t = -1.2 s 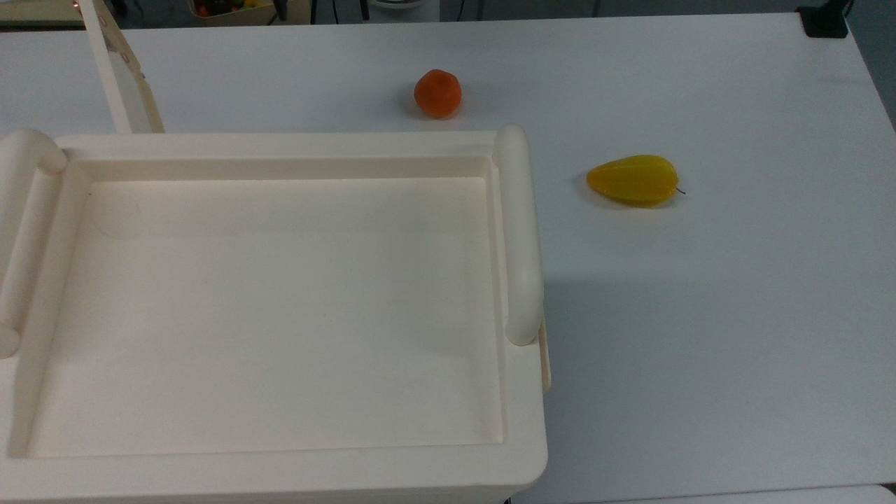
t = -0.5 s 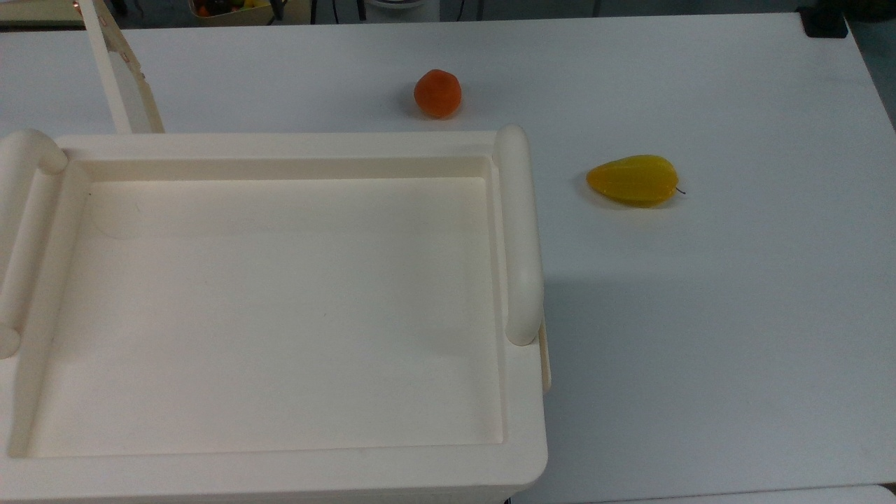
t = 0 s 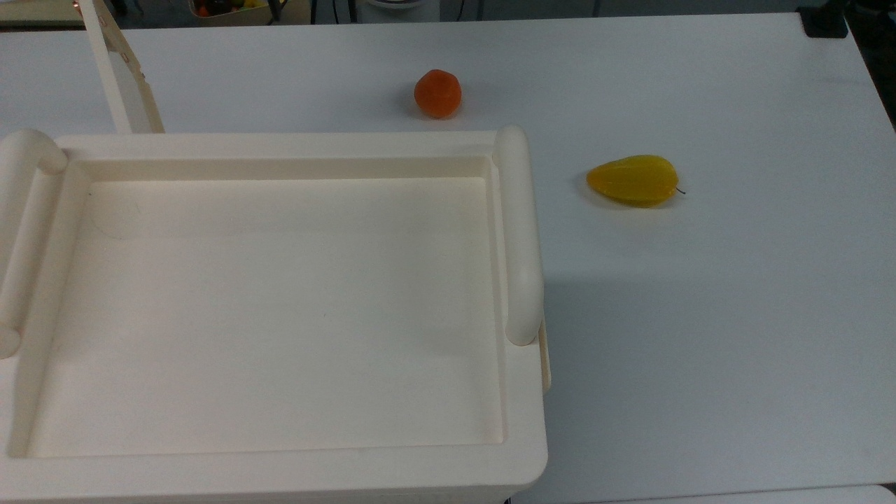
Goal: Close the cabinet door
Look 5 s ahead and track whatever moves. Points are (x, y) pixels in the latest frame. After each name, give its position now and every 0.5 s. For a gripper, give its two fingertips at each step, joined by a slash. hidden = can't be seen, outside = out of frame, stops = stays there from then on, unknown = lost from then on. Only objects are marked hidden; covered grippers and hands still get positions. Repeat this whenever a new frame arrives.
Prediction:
cream cabinet door: (132, 91) (132, 91) (132, 91) (132, 91) (132, 91) (132, 91) (132, 91) (161, 91) (267, 111) (322, 158) hidden
gripper: (283, 17)/(352, 18) (315, 25)/(324, 25) (317, 26)/(318, 26) (267, 10)/(268, 10) outside outside (53, 31)/(54, 32) (116, 55)/(116, 55) (241, 86)/(242, 86) (285, 123)/(286, 123) (295, 136)/(295, 136)

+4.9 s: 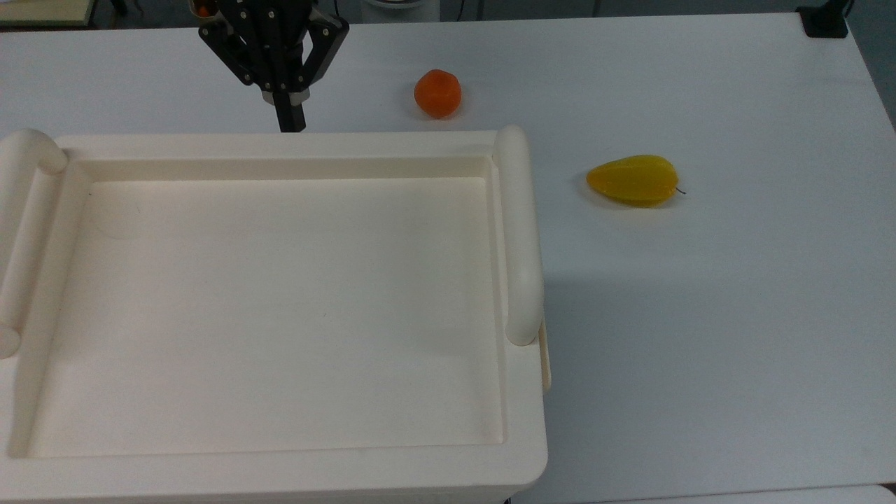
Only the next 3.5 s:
gripper: (293, 131)/(294, 131) (313, 177)/(314, 177) (307, 183)/(308, 183) (315, 184)/(316, 184) (337, 104)/(337, 104) (348, 54)/(349, 54) (323, 40)/(349, 41) (296, 31)/(372, 33)

